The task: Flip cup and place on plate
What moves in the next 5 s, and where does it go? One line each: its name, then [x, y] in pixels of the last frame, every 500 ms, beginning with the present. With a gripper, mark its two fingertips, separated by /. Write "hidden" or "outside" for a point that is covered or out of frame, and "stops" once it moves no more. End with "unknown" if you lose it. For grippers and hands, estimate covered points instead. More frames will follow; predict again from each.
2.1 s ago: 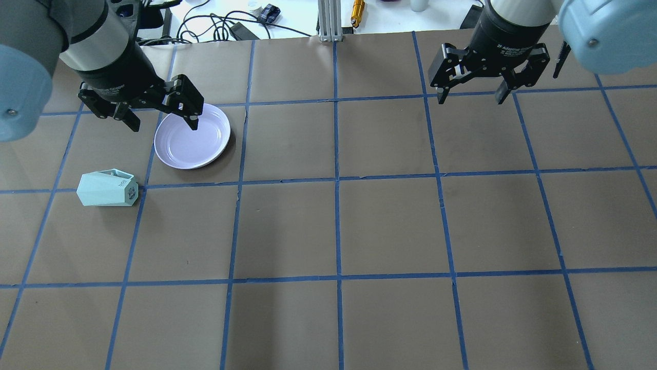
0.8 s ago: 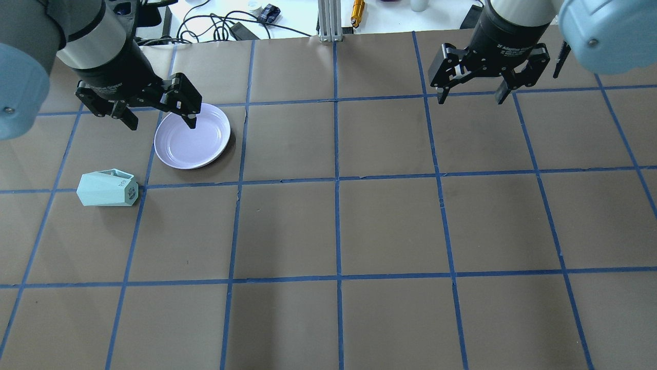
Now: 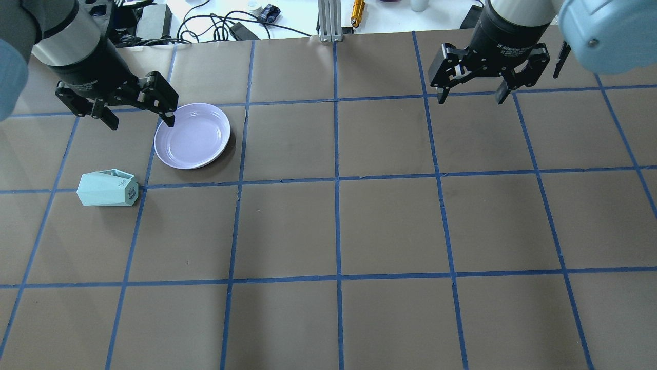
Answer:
robot's left gripper: [119, 126]/[171, 123] [75, 136]/[122, 133] [61, 146]/[100, 143] [51, 158]/[79, 153] [54, 168]/[75, 162] [61, 179]/[76, 171] [80, 191]/[88, 178] [89, 193]/[94, 180] [97, 192]/[100, 184] [100, 188]/[101, 186] [98, 182]/[99, 182]

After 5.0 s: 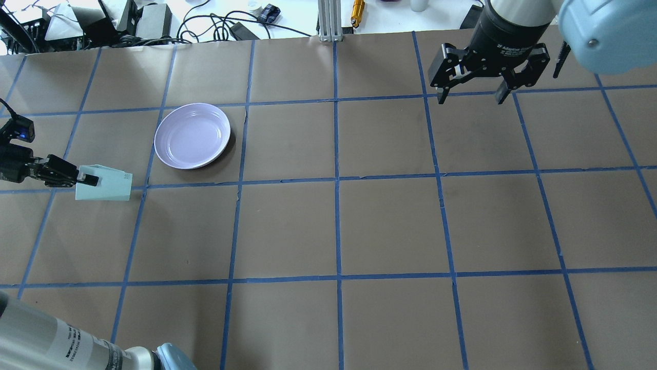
mint green faceted cup: [104, 183] [99, 174] [90, 165] [89, 147] [101, 131] [124, 124] [145, 126] [165, 128] [174, 126] [178, 128] [181, 131]
robot's left gripper: [98, 182]/[99, 182] [95, 172]/[95, 172] [88, 164]/[89, 164] [91, 144]/[92, 144] [109, 127]/[111, 127] [135, 122]/[137, 122] [161, 129]/[163, 130] [177, 132]/[179, 133] [183, 129]/[185, 130] [188, 133]/[190, 134] [190, 137]/[192, 138]

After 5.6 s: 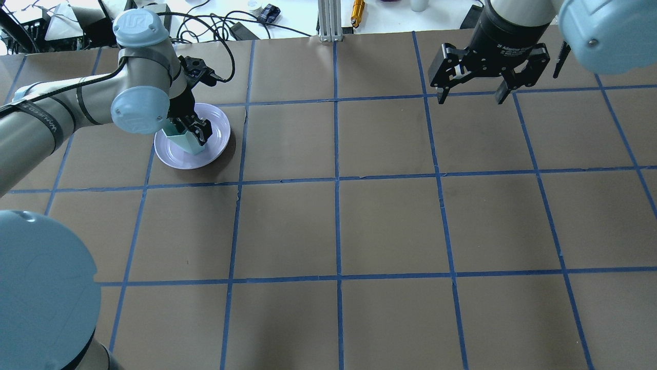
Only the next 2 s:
robot's left gripper: [185, 132]/[203, 142] [172, 114]/[203, 132] [171, 117]/[211, 129] [163, 116]/[211, 121] [153, 116]/[207, 117]

